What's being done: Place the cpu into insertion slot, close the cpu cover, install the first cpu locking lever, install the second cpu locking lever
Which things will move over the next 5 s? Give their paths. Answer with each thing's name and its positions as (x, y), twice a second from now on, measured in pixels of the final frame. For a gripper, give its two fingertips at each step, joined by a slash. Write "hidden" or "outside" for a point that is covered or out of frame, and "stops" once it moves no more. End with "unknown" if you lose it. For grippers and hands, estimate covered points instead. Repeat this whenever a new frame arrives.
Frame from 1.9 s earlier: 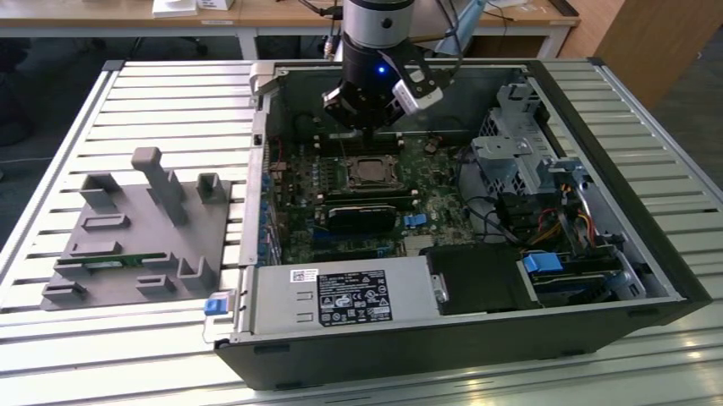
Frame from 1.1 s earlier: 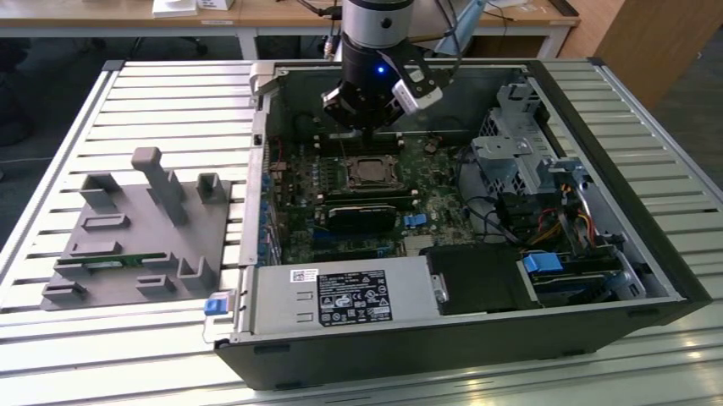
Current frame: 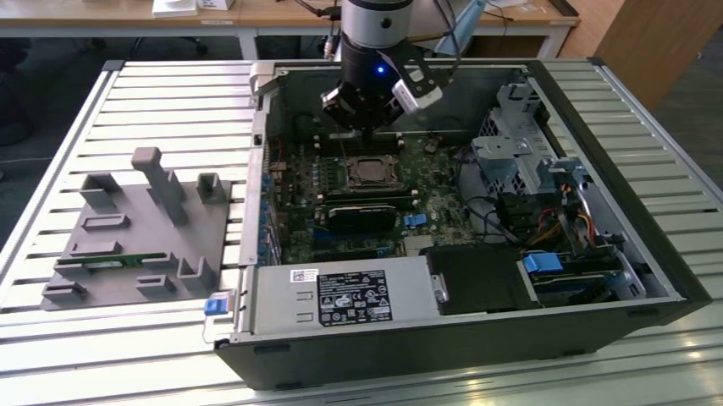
gripper: (365, 150)/(364, 150) (364, 150)/(364, 150) (362, 150)/(362, 150) (360, 150)/(359, 150) (356, 150)/(355, 151) (354, 151)/(354, 151) (351, 151)/(351, 151) (349, 152)/(349, 152) (346, 152)/(346, 152) stops

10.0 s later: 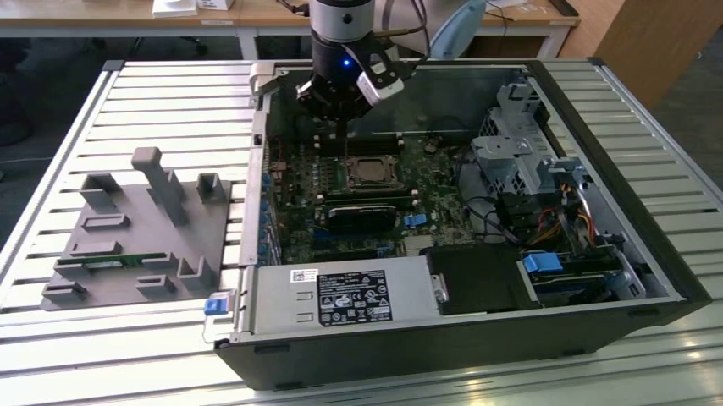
metal cpu locking lever: (346, 142) (347, 141) (354, 144) (365, 149) stops

